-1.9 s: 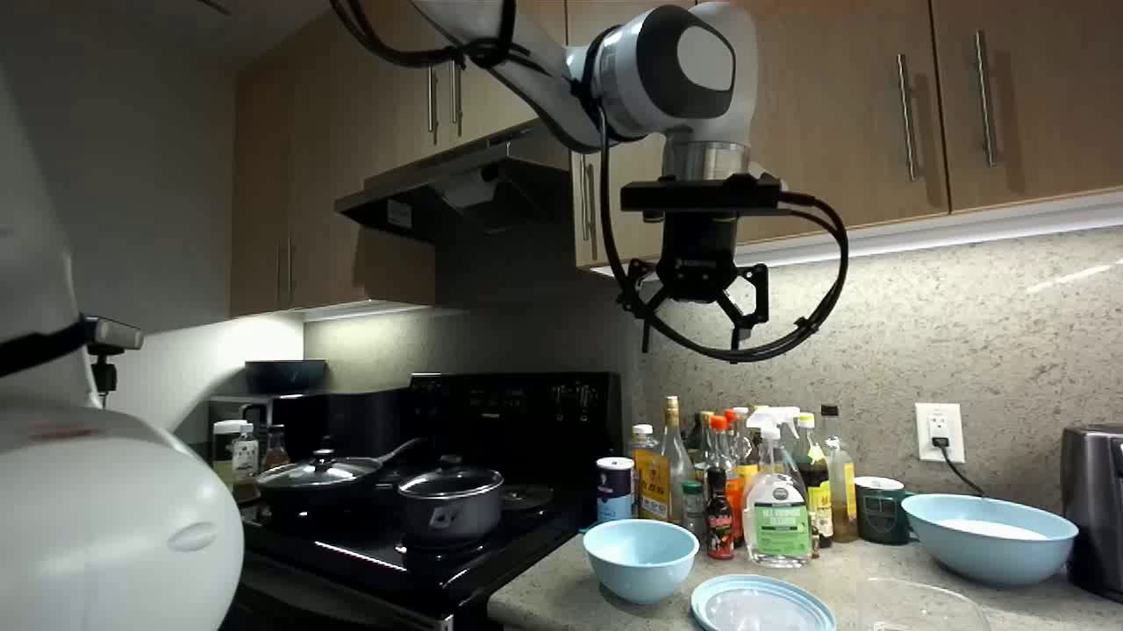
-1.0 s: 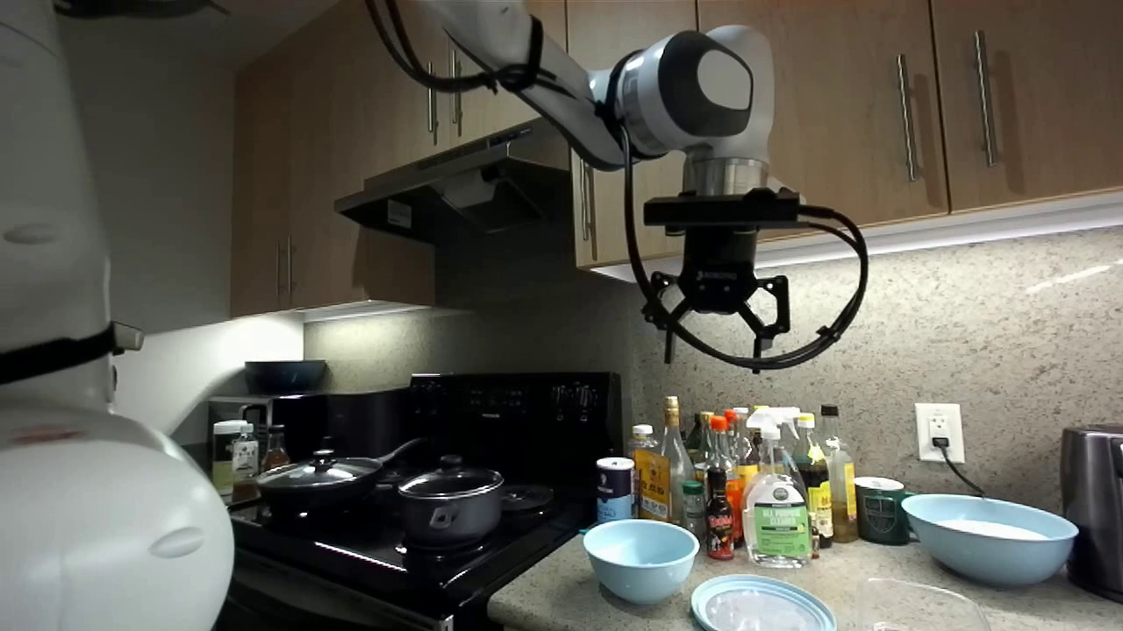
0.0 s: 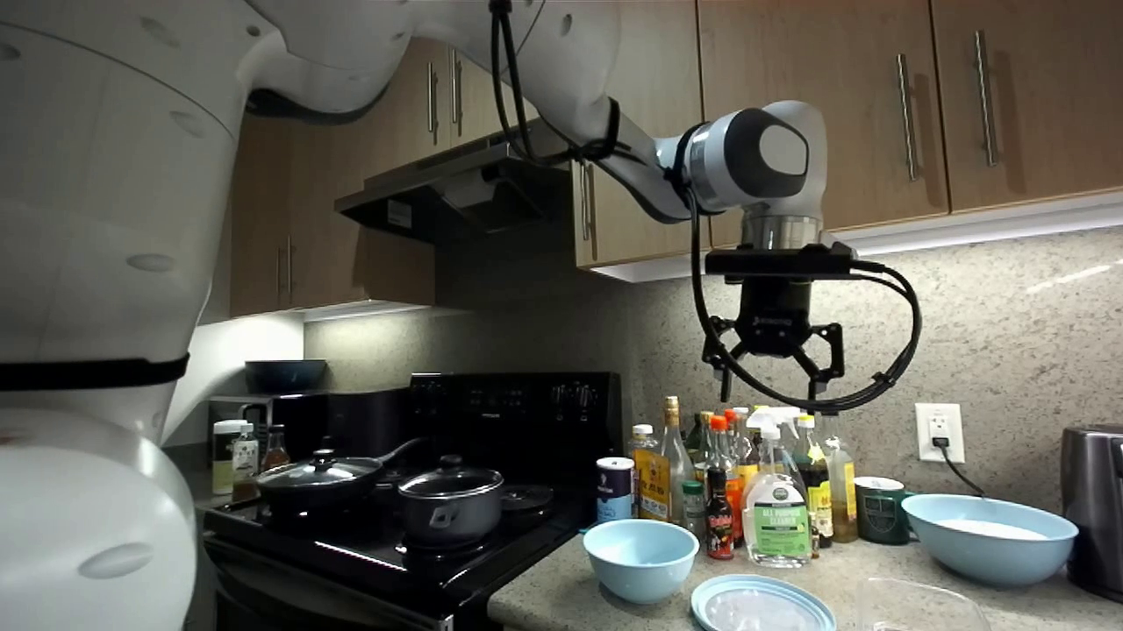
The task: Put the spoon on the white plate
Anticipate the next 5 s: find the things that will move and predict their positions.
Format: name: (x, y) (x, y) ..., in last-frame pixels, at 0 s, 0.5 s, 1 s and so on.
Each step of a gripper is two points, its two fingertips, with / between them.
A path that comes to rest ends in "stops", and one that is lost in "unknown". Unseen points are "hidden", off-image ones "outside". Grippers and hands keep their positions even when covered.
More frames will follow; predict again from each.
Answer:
gripper: (808, 415)/(729, 403) (861, 501)/(781, 479) (918, 578)/(832, 546) (914, 575)/(829, 543) (919, 624)/(838, 589) outside outside/(873, 629) outside/(870, 617) outside/(861, 613) outside/(859, 629) outside/(861, 627)

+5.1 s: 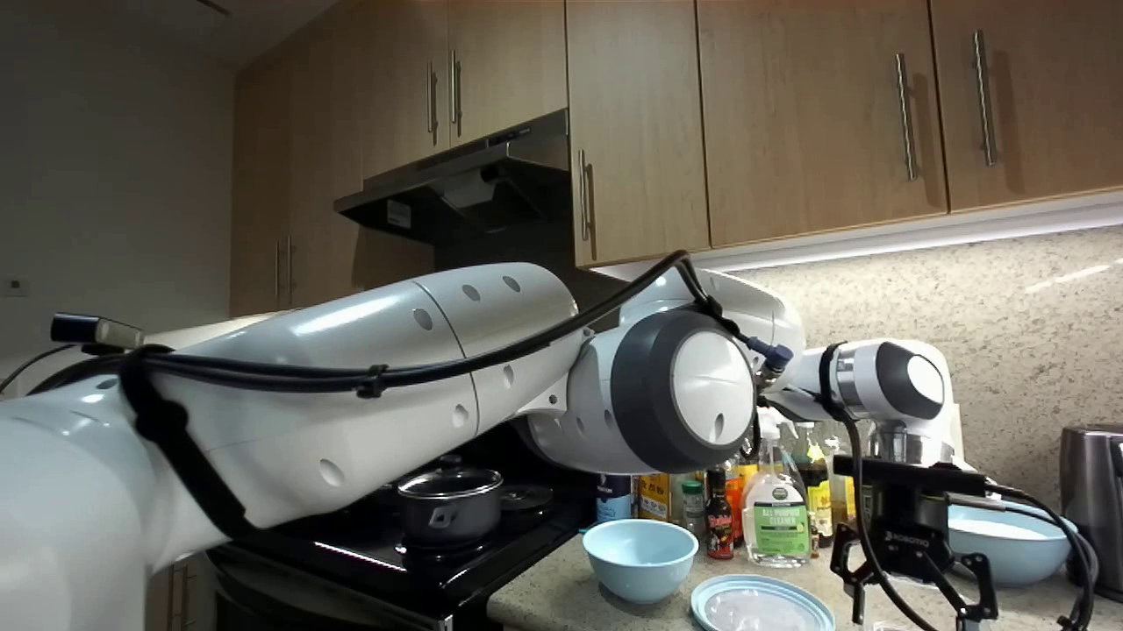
gripper: outside/(862, 627) outside outside outside outside outside outside outside/(860, 620) outside/(858, 626) outside outside

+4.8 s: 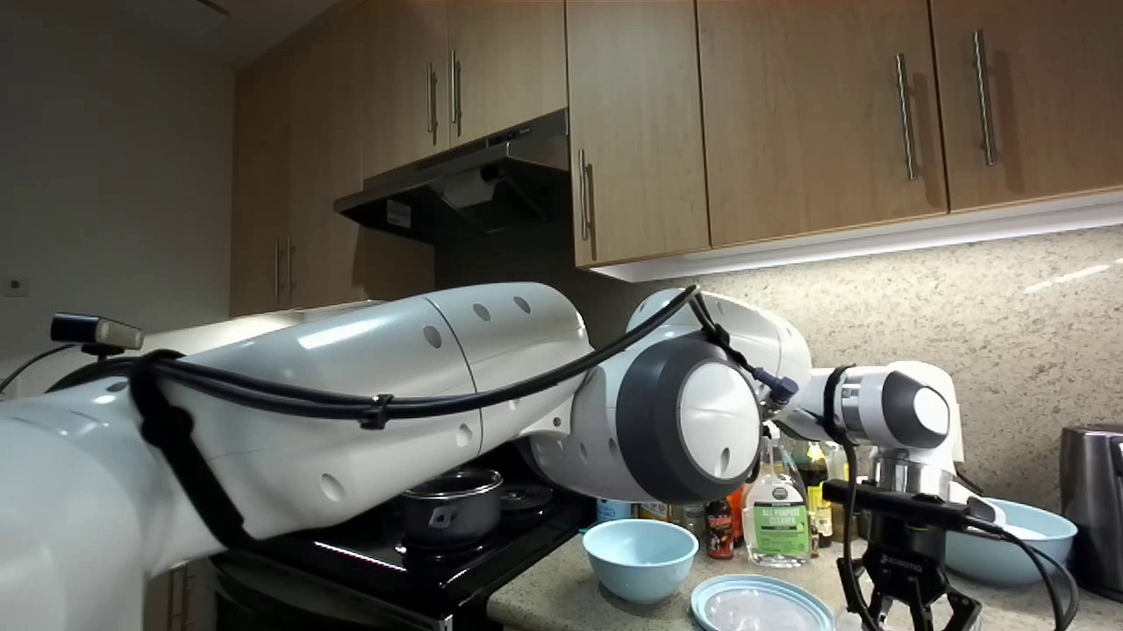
clear plastic spoon: hidden hidden (902, 554) (859, 533) (830, 531) (805, 534) (781, 559) (760, 587) (746, 612) stops
gripper: outside outside (918, 565)/(908, 562) (864, 528)/(855, 526) (857, 530)/(848, 527) (812, 535)/(805, 532) (769, 573)/(761, 571) (763, 580)/(756, 577) (749, 615)/(742, 611) (760, 619)/(735, 607) (781, 604)/(727, 581)

